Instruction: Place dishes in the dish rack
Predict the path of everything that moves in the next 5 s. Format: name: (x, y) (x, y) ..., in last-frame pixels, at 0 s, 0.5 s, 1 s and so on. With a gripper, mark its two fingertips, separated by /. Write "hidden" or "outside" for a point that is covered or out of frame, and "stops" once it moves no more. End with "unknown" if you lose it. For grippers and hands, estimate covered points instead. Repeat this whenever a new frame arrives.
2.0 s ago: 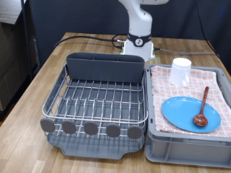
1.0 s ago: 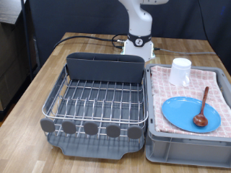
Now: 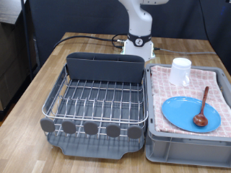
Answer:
gripper: outside/(224, 3) (201, 25)/(230, 31) (202, 36)/outside (201, 54)/(230, 59) (201, 68)/(230, 73) (199, 82)/(226, 88) (194, 92)/(221, 98) (193, 96)/(218, 104) (190, 100)/(215, 108) (189, 103)/(212, 111) (197, 107)/(203, 109)

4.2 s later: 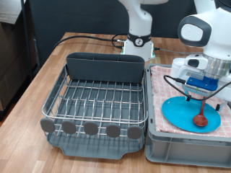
brown wooden spoon: (202, 110) (202, 109) (202, 108) (205, 104) (202, 95) (198, 85) (178, 77) (166, 65) (157, 56) (145, 44) (141, 41)
gripper: (189, 101)/(214, 109) (191, 105)/(208, 110) (200, 108)/(203, 109) (203, 104)/(205, 105) (203, 95)/(206, 95) (199, 85)/(202, 86) (179, 79)/(181, 80) (165, 65)/(166, 66) (157, 61)/(158, 62) (145, 47)/(146, 48) (139, 38)/(139, 39)

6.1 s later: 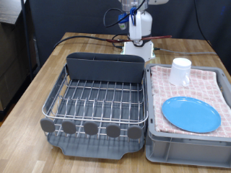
brown wooden spoon: (138, 39) (136, 41) (134, 43) (128, 47) (121, 53) (116, 61) stops
gripper: (136, 42)/(136, 43) (133, 45)/(133, 45) (134, 45)/(134, 46) (129, 50)/(128, 51) (121, 56)/(120, 57) (118, 57)/(115, 63) (121, 55)/(117, 66) (124, 53)/(121, 63) (128, 44)/(125, 55) (134, 33)/(132, 42) (134, 28)/(134, 37)

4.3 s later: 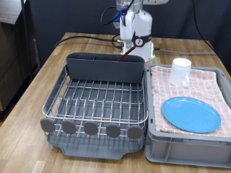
gripper: (132, 37)/(129, 47) (136, 29)/(134, 38) (128, 25)/(134, 34) (129, 23)/(146, 32) (133, 24)/(154, 33) (143, 25)/(167, 33) (160, 26)/(187, 33) (168, 28)/(197, 35) (172, 37)/(201, 42) (172, 54)/(200, 56) (171, 61)/(198, 61)

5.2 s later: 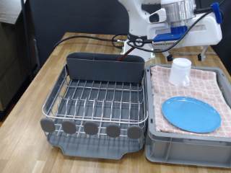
gripper: (171, 61)/(198, 61) (173, 65)/(200, 63) (170, 73)/(195, 70) (169, 81)/(193, 79) (170, 87)/(193, 85) (172, 92)/(194, 92) (172, 96)/(194, 95) (176, 97)/(192, 97) (182, 99)/(185, 99) (184, 99)/(184, 99) (183, 94)/(190, 94)

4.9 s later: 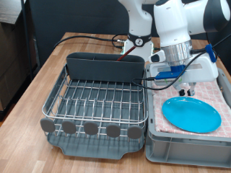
blue oval plate: (192, 115) (192, 115) (192, 115) (192, 115) (192, 115) (192, 115) (197, 116) (204, 116) (205, 117) (204, 116) (202, 114)
gripper: (185, 96)/(188, 96) (173, 88)/(191, 88) (164, 87)/(186, 88) (163, 89)/(185, 89) (165, 92)/(186, 93) (168, 98)/(190, 99) (171, 101)/(193, 102) (181, 102)/(185, 103) (182, 103)/(184, 103) (181, 101)/(182, 101) (178, 95)/(179, 95)

